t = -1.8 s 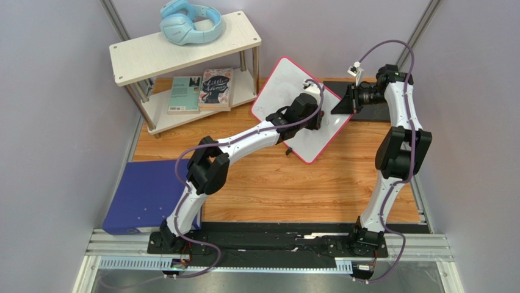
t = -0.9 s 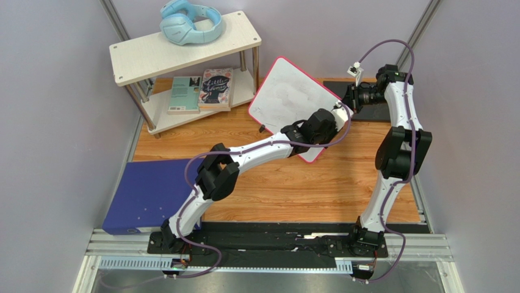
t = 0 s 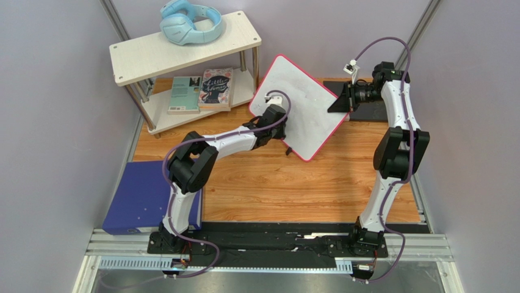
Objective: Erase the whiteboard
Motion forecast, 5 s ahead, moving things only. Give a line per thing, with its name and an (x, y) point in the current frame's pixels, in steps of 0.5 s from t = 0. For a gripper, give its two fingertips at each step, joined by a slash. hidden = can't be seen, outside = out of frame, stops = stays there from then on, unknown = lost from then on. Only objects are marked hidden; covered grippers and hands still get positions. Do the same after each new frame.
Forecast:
red-framed whiteboard: (297, 108) (299, 108) (300, 108) (298, 108) (294, 107) (296, 108) (302, 111) (308, 116) (313, 109) (317, 101) (320, 102)
robot's left gripper: (281, 129)/(281, 129) (267, 116)/(267, 116) (262, 106)/(262, 106) (260, 101)/(260, 101) (251, 99)/(251, 99) (252, 103)/(252, 103) (253, 111)/(253, 111) (253, 116)/(253, 116) (253, 119)/(253, 119) stops
robot's right gripper: (328, 112)/(328, 112) (328, 112)/(328, 112) (328, 112)/(328, 112) (328, 112)/(328, 112) (325, 109)/(325, 109) (325, 110)/(326, 110) (330, 113)/(330, 113) (337, 117)/(337, 117) (342, 105)/(342, 105) stops

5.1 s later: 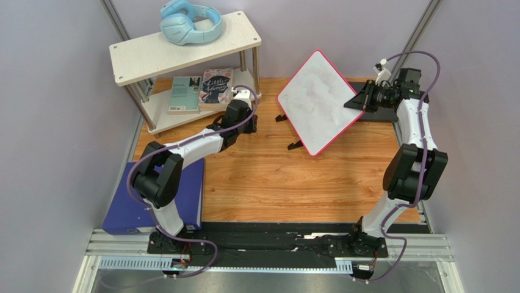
red-framed whiteboard: (320, 103) (319, 102) (315, 101) (311, 102) (310, 102) (306, 102) (305, 106) (305, 109) (307, 112) stops
robot's left gripper: (254, 122)/(254, 122) (253, 124)/(253, 124) (253, 126)/(253, 126) (252, 128)/(252, 128) (252, 129)/(252, 129) (251, 130)/(251, 130) (250, 130)/(250, 130) (250, 131)/(250, 131) (265, 133)/(265, 133) (271, 139)/(271, 139) (249, 138)/(269, 141)
robot's right gripper: (344, 105)/(344, 105) (341, 107)/(342, 107) (338, 104)/(338, 105) (335, 102)/(335, 102) (332, 100)/(332, 100) (330, 105)/(331, 105) (327, 117)/(328, 117) (328, 122)/(330, 122) (325, 131)/(332, 133) (325, 132)/(336, 134) (332, 130)/(347, 132)

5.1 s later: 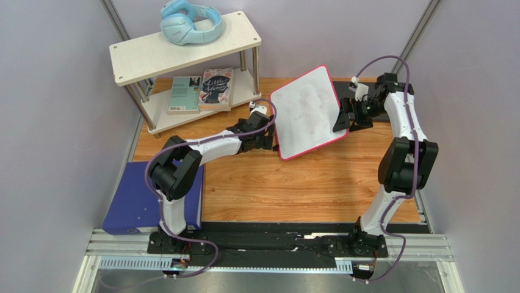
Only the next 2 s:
robot's left gripper: (247, 139)/(268, 142) (250, 145)/(270, 147) (255, 145)/(274, 148) (253, 146)/(274, 152) (251, 143)/(271, 152)
robot's right gripper: (333, 129)/(349, 131) (340, 118)/(359, 115) (320, 114)/(336, 109) (301, 115)/(315, 111) (275, 121)/(288, 118)

